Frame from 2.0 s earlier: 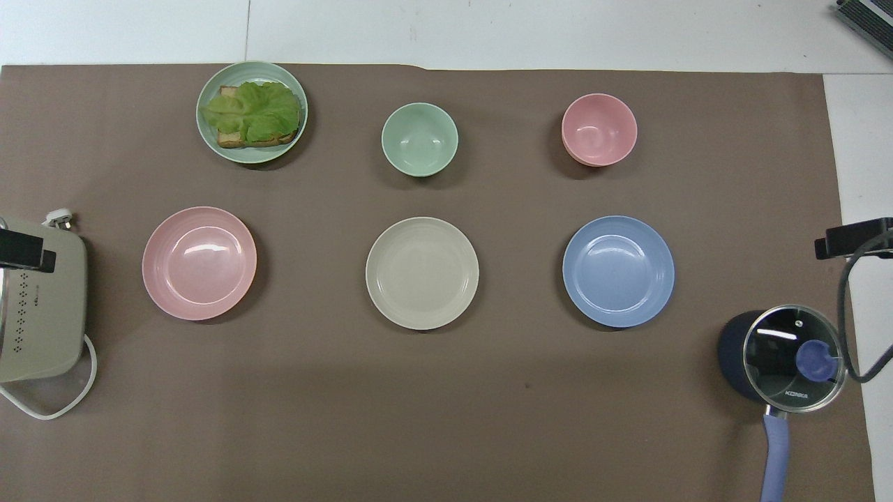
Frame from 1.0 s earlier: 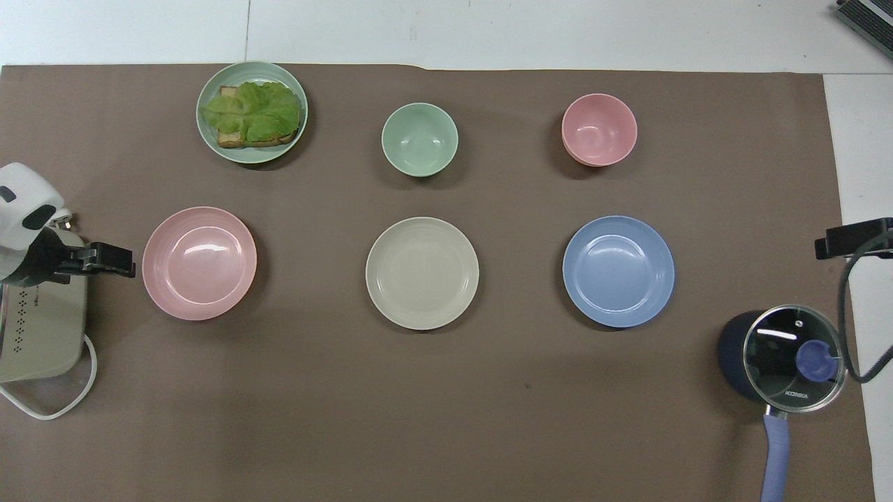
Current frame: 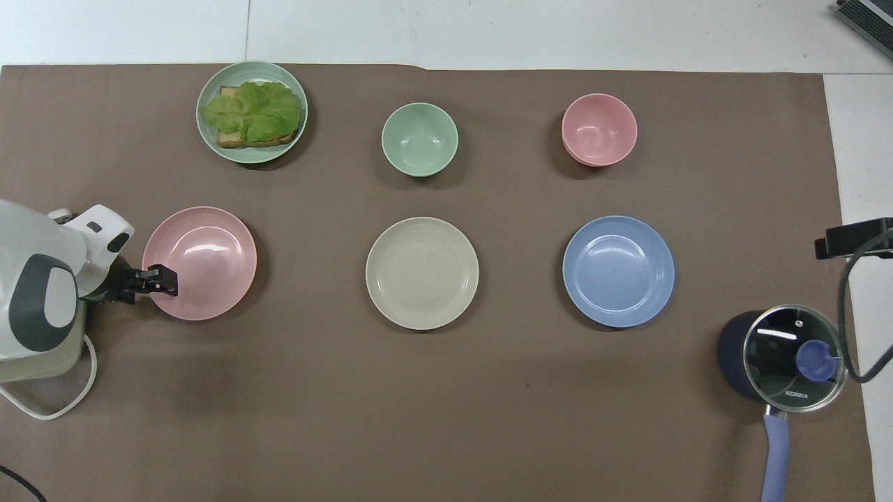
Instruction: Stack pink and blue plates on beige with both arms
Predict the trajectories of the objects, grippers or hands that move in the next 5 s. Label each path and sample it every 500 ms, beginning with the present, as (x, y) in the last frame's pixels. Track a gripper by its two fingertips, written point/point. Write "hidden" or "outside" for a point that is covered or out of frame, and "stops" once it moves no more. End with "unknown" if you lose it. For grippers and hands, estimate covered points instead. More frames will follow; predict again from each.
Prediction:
pink plate: (199, 262) (207, 281) (202, 250) (274, 250) (375, 260) (419, 273) stops
robot's left gripper: (172, 287)/(129, 296) (154, 289)/(148, 290) (136, 264)/(133, 265) (208, 262)/(205, 263) (320, 273)/(318, 274) (361, 287)/(359, 287) (371, 285)/(369, 286) (383, 275)/(347, 286) (273, 222)/(219, 241) (165, 218)/(93, 226) (91, 221)/(10, 225)
robot's right gripper: outside/(823, 248) outside/(823, 248) outside/(823, 248) outside/(823, 248) outside/(823, 248) outside/(826, 246) outside/(819, 240) (811, 243)/(746, 243) (727, 251)/(675, 255) (696, 271)/(649, 274) (675, 275)/(647, 277)

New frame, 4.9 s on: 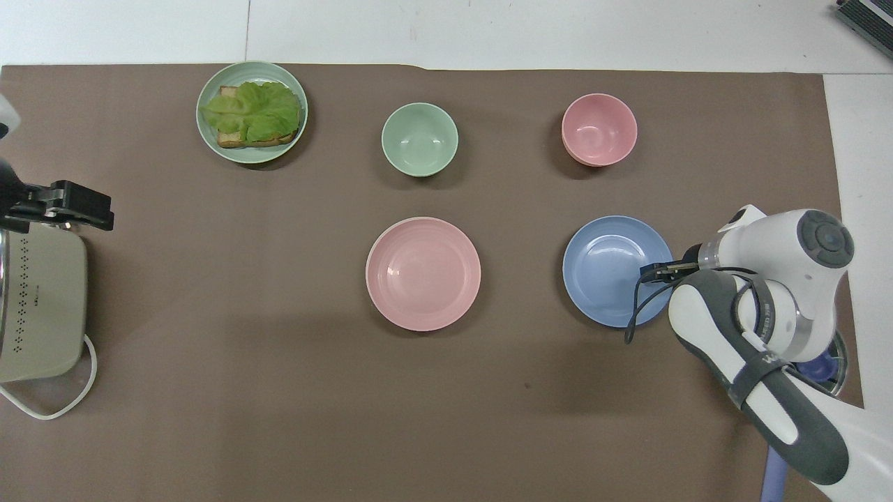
blue plate: (618, 271) (615, 269) (614, 267) (514, 268) (443, 272) (423, 272) stops
robot's right gripper: (681, 275)/(643, 277) (667, 268)/(660, 268) (679, 259)/(676, 259) (569, 264)/(565, 264) (486, 277)/(483, 277) (475, 275)/(472, 274) (476, 274)/(472, 274) (490, 272)/(460, 269) (555, 230)/(502, 227) (639, 222)/(579, 214) (719, 233)/(656, 224)

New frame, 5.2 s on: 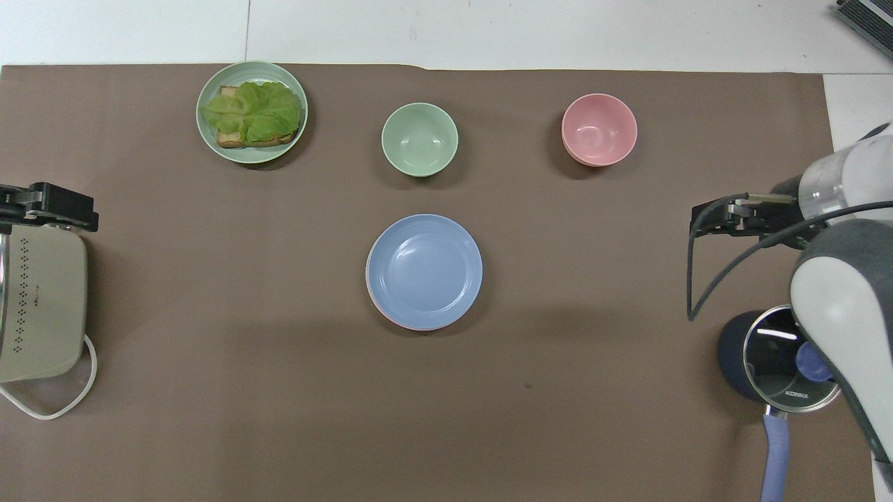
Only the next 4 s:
robot's right gripper: (759, 239)/(694, 230) (826, 250)/(758, 243) (886, 245)/(806, 241) (890, 251)/(807, 248) (885, 251)/(802, 248) (891, 254)/(807, 252) stops

